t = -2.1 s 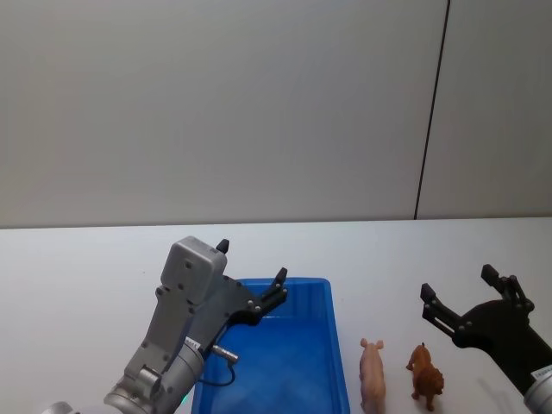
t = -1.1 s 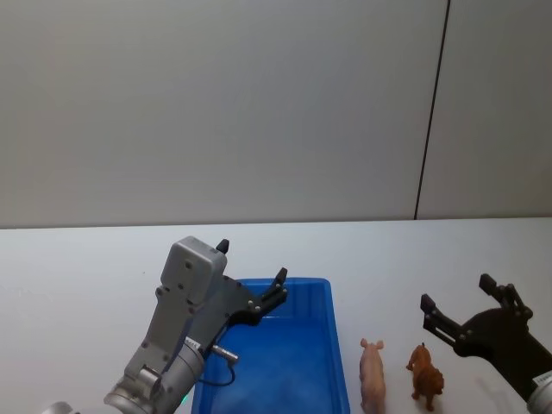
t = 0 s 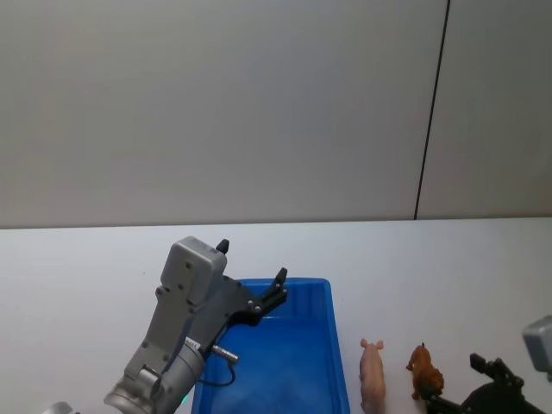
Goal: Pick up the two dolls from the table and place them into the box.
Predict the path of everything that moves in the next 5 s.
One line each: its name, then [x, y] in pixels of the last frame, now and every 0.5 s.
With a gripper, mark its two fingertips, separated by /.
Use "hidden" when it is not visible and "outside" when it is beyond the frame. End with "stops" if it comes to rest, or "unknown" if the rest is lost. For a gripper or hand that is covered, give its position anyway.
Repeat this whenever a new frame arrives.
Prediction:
brown toy lion: [426, 377] [423, 373] [421, 370] [421, 347] [397, 302] [333, 305] [264, 391] [257, 395] stops
robot's right gripper: [423, 387]/[470, 359] [409, 396]/[451, 371] [410, 385]/[433, 372] [412, 364]/[433, 353] [388, 319]/[408, 305] [329, 307]/[348, 290] [282, 330]/[317, 295] [304, 335]/[344, 295] [343, 352]/[387, 315] [366, 382]/[411, 348] [364, 396]/[408, 365]

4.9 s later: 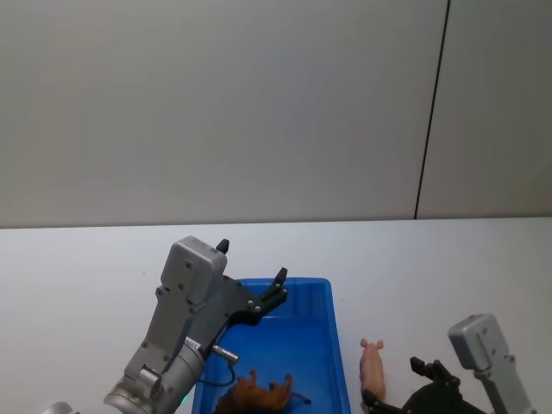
pink toy pig: [372, 377] [372, 377] [366, 351] [360, 325] [354, 298] [303, 322] [253, 346] stops
robot's left gripper: [224, 243]/[279, 270] [224, 243]/[279, 270] [224, 243]/[279, 270] [224, 243]/[279, 270] [224, 243]/[279, 270] [224, 243]/[279, 270] [224, 243]/[279, 270] [224, 243]/[279, 270] [216, 247]/[271, 275] [155, 284]/[213, 309] [101, 336]/[161, 356]
robot's right gripper: [366, 395]/[410, 363] [354, 399]/[393, 372] [361, 384]/[380, 372] [369, 354]/[387, 344] [347, 320]/[365, 309] [297, 319]/[321, 302] [288, 329]/[329, 295] [334, 335]/[376, 298] [357, 340]/[398, 302] [363, 341]/[405, 303] [365, 341]/[407, 303]

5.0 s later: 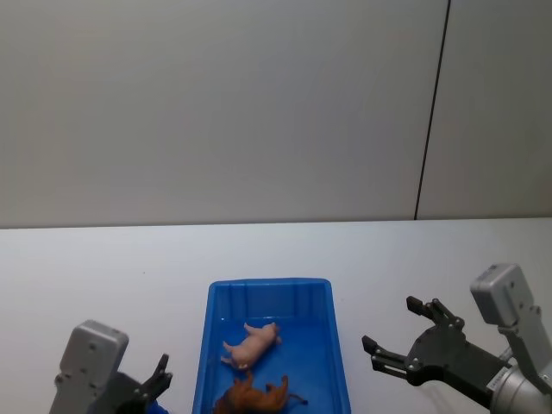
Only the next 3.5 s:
blue toy figure: [151, 411] [151, 411] [152, 408] [152, 406] [166, 387] [200, 343] [233, 298] [254, 272]
robot's left gripper: [101, 336]/[161, 356] [97, 362]/[155, 381] [108, 381]/[164, 398] [118, 397]/[167, 412] [134, 403]/[158, 411] [149, 362]/[160, 366] [195, 290]/[205, 296] [259, 254]/[294, 277]

